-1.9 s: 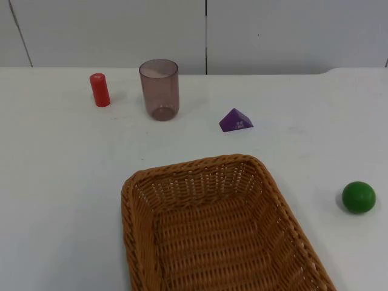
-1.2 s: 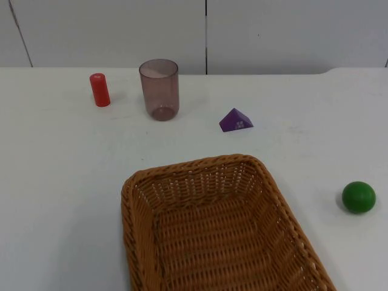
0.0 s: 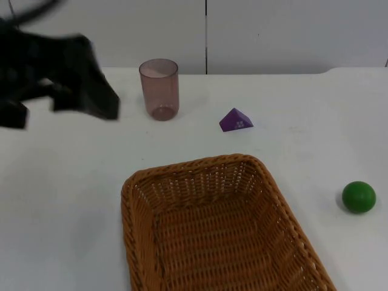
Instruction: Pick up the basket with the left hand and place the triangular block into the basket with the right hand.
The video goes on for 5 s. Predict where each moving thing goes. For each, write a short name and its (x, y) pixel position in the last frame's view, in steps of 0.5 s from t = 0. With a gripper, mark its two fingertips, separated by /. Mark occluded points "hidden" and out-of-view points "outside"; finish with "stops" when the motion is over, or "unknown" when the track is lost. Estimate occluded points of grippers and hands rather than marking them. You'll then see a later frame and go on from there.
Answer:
brown wicker basket: (221, 250) (221, 250) (221, 250) (221, 250) (221, 250) (227, 249) (225, 224) (192, 165) (165, 118) (165, 115) (165, 113)
robot's left gripper: (44, 132)/(113, 125) (106, 230)/(170, 220) (110, 266)/(174, 247) (118, 290)/(185, 273) (135, 281)/(199, 267) (162, 277)/(174, 274) (156, 240)/(164, 237) (132, 128)/(140, 124) (94, 98)/(102, 96) (91, 100)/(100, 98) (95, 98)/(103, 95)
robot's right gripper: outside outside outside outside outside outside outside outside outside (364, 80)/outside (284, 111)/(298, 81)

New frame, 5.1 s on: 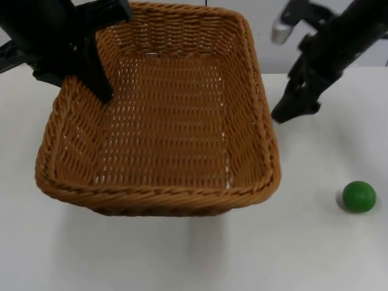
brown wicker basket: (165, 113) (172, 107) (180, 101) (185, 97) (185, 97) (185, 97) (197, 103) (252, 122) (265, 133) (270, 137) (270, 137)
purple triangular block: hidden hidden hidden hidden hidden (321, 89) hidden hidden (292, 96) (288, 105) (280, 119)
robot's left gripper: (98, 97)/(106, 94) (107, 94)/(115, 91) (110, 93)/(118, 89) (112, 90)/(120, 86) (112, 90)/(120, 86) (111, 90)/(119, 86) (121, 90)/(129, 86) (187, 114)/(196, 110) (192, 122)/(200, 118) stops
robot's right gripper: (278, 116)/(290, 87) (246, 128)/(256, 100) (225, 146)/(234, 118) (230, 134)/(234, 125) (263, 127)/(271, 120) (327, 82)/(342, 79) outside outside (317, 72)/(333, 61) (282, 132)/(294, 116) (269, 137)/(286, 116)

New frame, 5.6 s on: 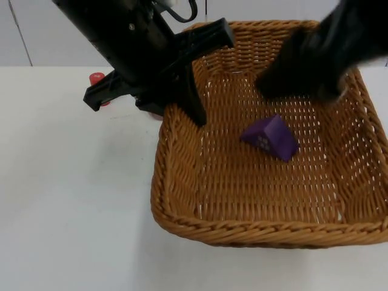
brown wicker basket: (270, 136) (269, 138) (267, 137) (266, 137) (249, 175) (232, 188) (227, 184) (225, 193) (225, 197) stops
purple triangular block: (271, 137) (270, 139) (269, 138) (266, 140) (251, 176) (237, 190) (231, 187) (228, 195) (228, 199) (228, 200) (228, 202)
robot's left gripper: (192, 122)/(200, 118) (191, 122)/(199, 119) (191, 121)/(199, 118) (191, 116)/(199, 112) (192, 173)/(200, 171) (171, 174)/(178, 172) (169, 184)/(176, 181) (168, 182)/(174, 180) (168, 187)/(175, 185) (165, 190)/(180, 184) (131, 170)/(181, 156)
robot's right gripper: (280, 72)/(327, 31) outside outside outside outside outside outside outside outside stops

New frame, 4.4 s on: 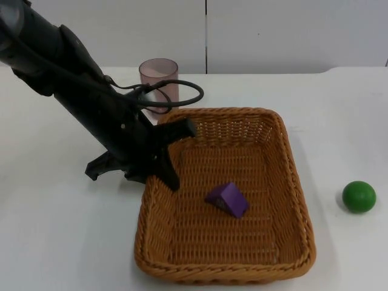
robot's left gripper: (168, 188)/(175, 185) (142, 185)/(190, 168) (75, 33)/(135, 21) outside outside outside outside outside outside outside outside

